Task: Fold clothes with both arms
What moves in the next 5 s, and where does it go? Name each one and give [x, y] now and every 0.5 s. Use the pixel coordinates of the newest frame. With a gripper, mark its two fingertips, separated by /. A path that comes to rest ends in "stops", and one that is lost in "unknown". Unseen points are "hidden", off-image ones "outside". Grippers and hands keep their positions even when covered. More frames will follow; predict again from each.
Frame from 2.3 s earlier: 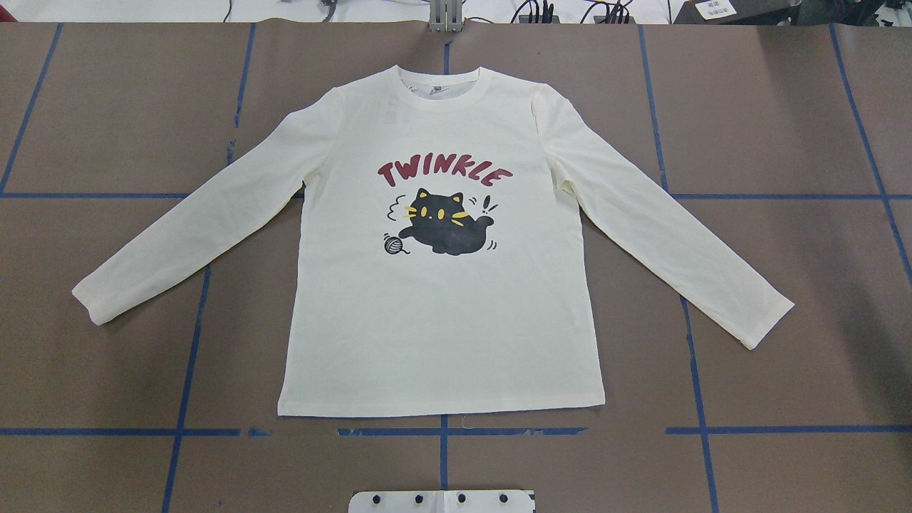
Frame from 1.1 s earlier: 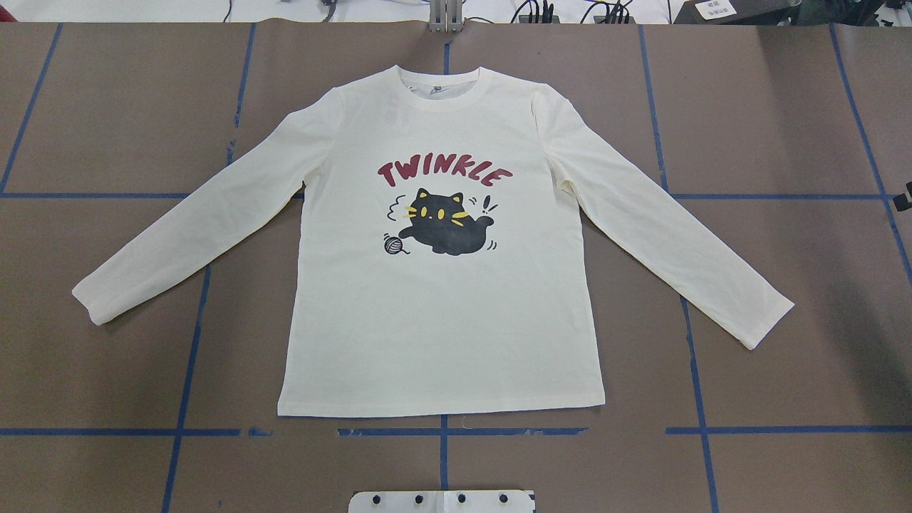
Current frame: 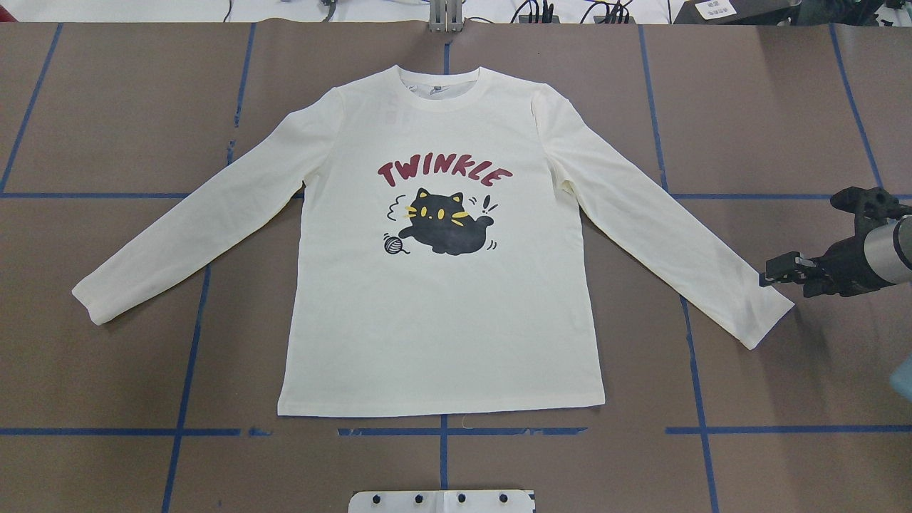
white long-sleeve shirt: [439, 244] [439, 244] [439, 244] [438, 244] [432, 243] [419, 242] [408, 244] stops
robot's left gripper: outside outside outside outside outside outside outside outside outside outside/[12, 212] outside/[40, 256]
robot's right gripper: [761, 280]/[803, 289] [770, 295]/[803, 302] [775, 302]/[798, 308] [770, 304]/[771, 304] [675, 253]/[676, 253] [519, 183]/[520, 183] [363, 185]/[363, 185] [298, 226]/[299, 226] [267, 214]/[297, 225] [283, 165]/[331, 187] [415, 135]/[462, 163]

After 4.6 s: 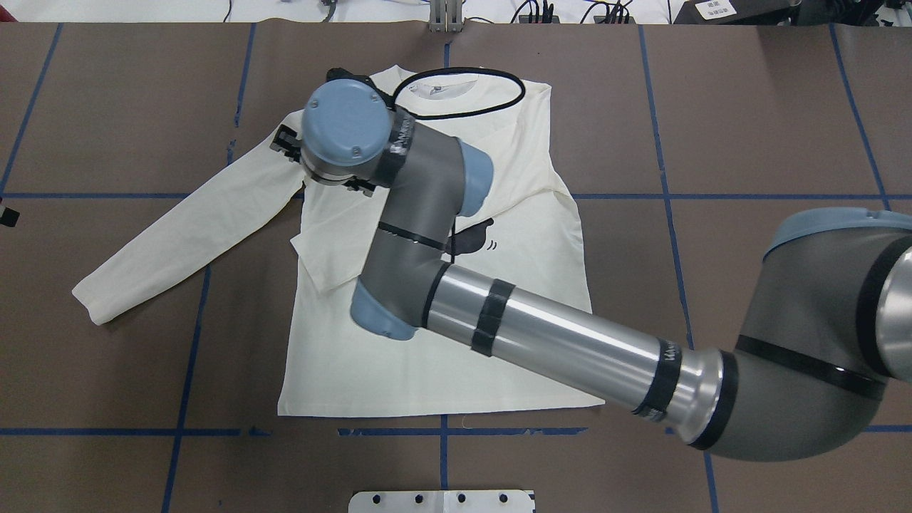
white long-sleeve shirt: [405, 247] [405, 247] [405, 247] [405, 247] [405, 247] [405, 247] [405, 247] [410, 246] [423, 245] [438, 247] [440, 249]
robot's left gripper: outside/[14, 219] outside/[49, 262] [35, 289]/[83, 288] [41, 280]/[89, 280] [52, 287]/[93, 288] [64, 295]/[100, 297] [83, 295]/[97, 296] [120, 286]/[121, 286] [252, 198]/[253, 197] [439, 168]/[441, 167] [550, 206]/[553, 206]
robot's right gripper: [298, 159]/[347, 183] [431, 132]/[479, 160] [480, 123]/[527, 148] [482, 130]/[529, 155] [480, 134]/[527, 159] [480, 136]/[527, 161] [483, 137]/[529, 162] [502, 139]/[549, 164] [593, 129]/[640, 155] [643, 117]/[690, 142] [647, 113]/[694, 138]

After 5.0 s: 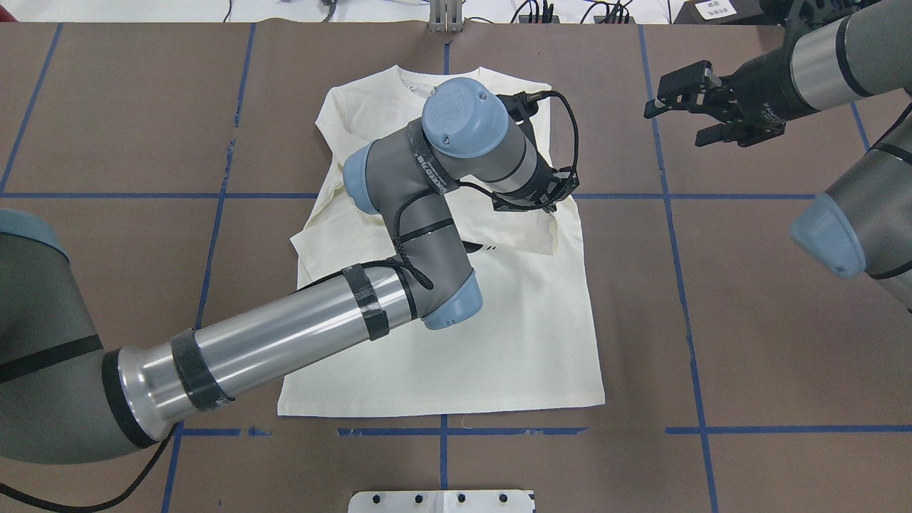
robot's left gripper: [550, 206]/[553, 206] [558, 214]/[574, 208] [421, 189]/[456, 176] [355, 192]/[389, 180] [352, 192]/[386, 181] [352, 193]/[386, 182] [353, 195]/[387, 184] [347, 198]/[385, 183] [287, 298]/[325, 279] [263, 381]/[303, 361] [264, 410]/[301, 391]
robot's right gripper: [647, 113]/[694, 138] [643, 115]/[691, 140] [598, 183]/[645, 208] [538, 324]/[587, 346] [558, 355]/[602, 374] [570, 376]/[613, 394] [582, 390]/[604, 399] [591, 401]/[592, 401] stops

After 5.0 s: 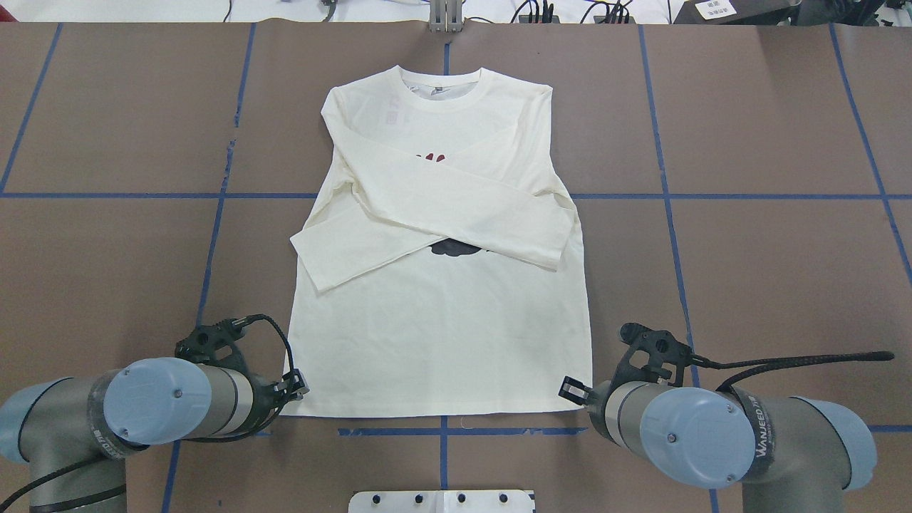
white long-sleeve shirt: [439, 251] [440, 253] [442, 269] [445, 294] [444, 259] [440, 222] [435, 209] stops
robot's left gripper: [264, 410]/[301, 391] [282, 406]/[287, 403] [291, 420]/[292, 419] [308, 455]/[309, 454] [325, 283]/[326, 282] [305, 187]/[307, 187] [292, 175]/[293, 175] [295, 172]/[297, 171] [280, 161]/[299, 154] [266, 169]/[289, 160] [272, 167]/[295, 158]
robot's right gripper: [586, 398]/[587, 398] [587, 397]/[588, 398] [593, 400]/[594, 401] [624, 420]/[625, 420] [580, 290]/[581, 291] [570, 189]/[571, 189] [558, 154]/[559, 154] [554, 150]/[555, 151] [547, 148]/[552, 150] [549, 163]/[574, 176] [576, 201]/[606, 219]

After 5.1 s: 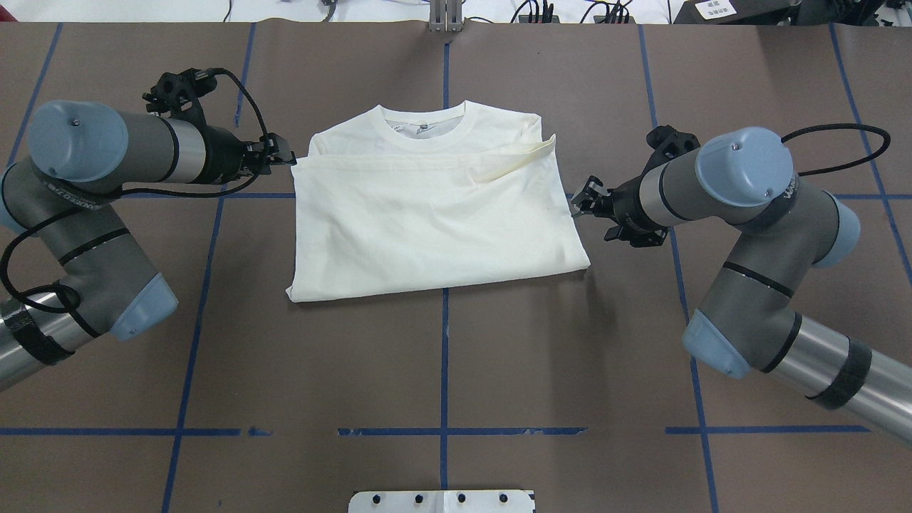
white long-sleeve shirt: [433, 204] [433, 204] [433, 204] [433, 204] [435, 205] [480, 280] [512, 335] [512, 342] stops
robot's left gripper: [271, 167]/[295, 158] [268, 165]/[292, 157] [266, 164]/[290, 156] [266, 164]/[290, 155] [268, 162]/[292, 153] [259, 139]/[283, 130] [268, 154]/[292, 142] [310, 235]/[337, 216] [333, 311]/[361, 293] [338, 316]/[364, 301] [337, 319]/[361, 304]
robot's right gripper: [576, 212]/[606, 233] [559, 250]/[589, 272] [562, 252]/[590, 272] [576, 258]/[581, 261] [585, 268]/[586, 269] [606, 370]/[607, 371] [586, 490]/[595, 494] [584, 401]/[629, 426] [612, 305]/[661, 334] [608, 293]/[656, 322] [602, 291]/[650, 320]

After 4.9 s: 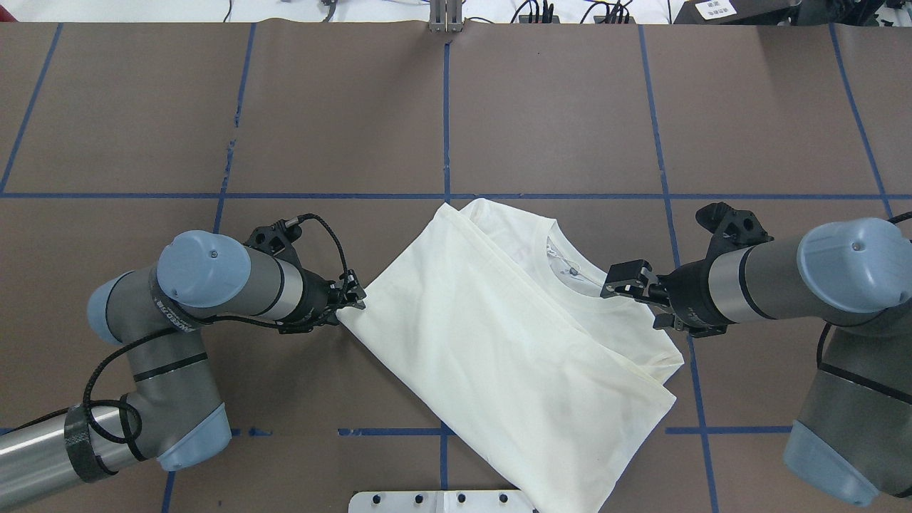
white long-sleeve shirt: [513, 346] [513, 346] [514, 346] [488, 326] [450, 273] [428, 243] stops
robot's left gripper: [338, 318]/[363, 303] [334, 321]/[358, 307] [347, 313]/[349, 311] [323, 262]/[325, 261] [336, 147]/[338, 146] [355, 98]/[358, 98] [323, 109]/[345, 103] stops
robot's right gripper: [605, 292]/[653, 320] [600, 291]/[648, 319] [600, 290]/[648, 319] [584, 280]/[631, 309] [565, 272]/[611, 300] [537, 275]/[584, 302] [484, 286]/[528, 317] [457, 317]/[499, 347] [448, 328]/[488, 355] [457, 336]/[493, 360] [469, 340]/[487, 351]

